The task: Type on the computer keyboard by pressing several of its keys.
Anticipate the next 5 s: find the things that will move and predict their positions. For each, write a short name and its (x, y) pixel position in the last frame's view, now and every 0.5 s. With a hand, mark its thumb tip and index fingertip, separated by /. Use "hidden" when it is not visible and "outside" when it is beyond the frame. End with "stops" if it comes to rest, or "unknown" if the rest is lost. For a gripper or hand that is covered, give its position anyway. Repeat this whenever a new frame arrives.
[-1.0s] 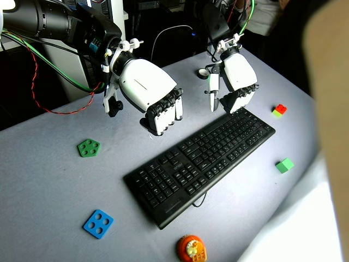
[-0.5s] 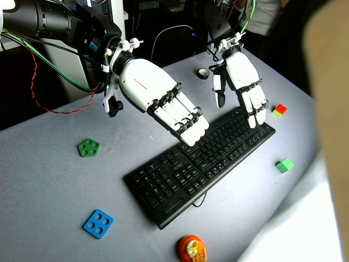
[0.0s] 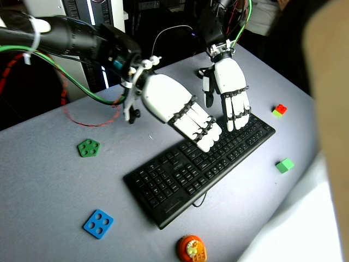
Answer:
left white robot hand: (182, 117)/(219, 132) (193, 123)/(221, 136) (199, 125)/(224, 139) (200, 125)/(224, 139) (199, 126)/(226, 140) (199, 127)/(228, 142) (193, 123)/(230, 142) (185, 115)/(225, 136) (181, 111)/(221, 131) (182, 110)/(222, 129) (182, 110)/(223, 127)
right white robot hand: (208, 106)/(230, 130) (210, 108)/(227, 133) (208, 107)/(223, 129) (210, 107)/(224, 129) (211, 108)/(226, 130) (212, 109)/(228, 132) (213, 110)/(234, 134) (208, 113)/(231, 140) (205, 114)/(228, 144) (205, 115)/(229, 146) (205, 115)/(230, 147)

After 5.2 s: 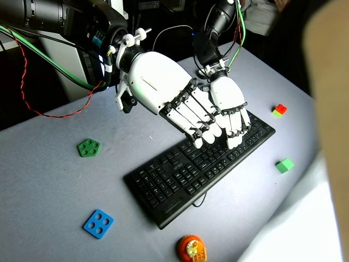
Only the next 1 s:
right white robot hand: (204, 116)/(231, 147) (209, 118)/(239, 148) (215, 117)/(249, 141)

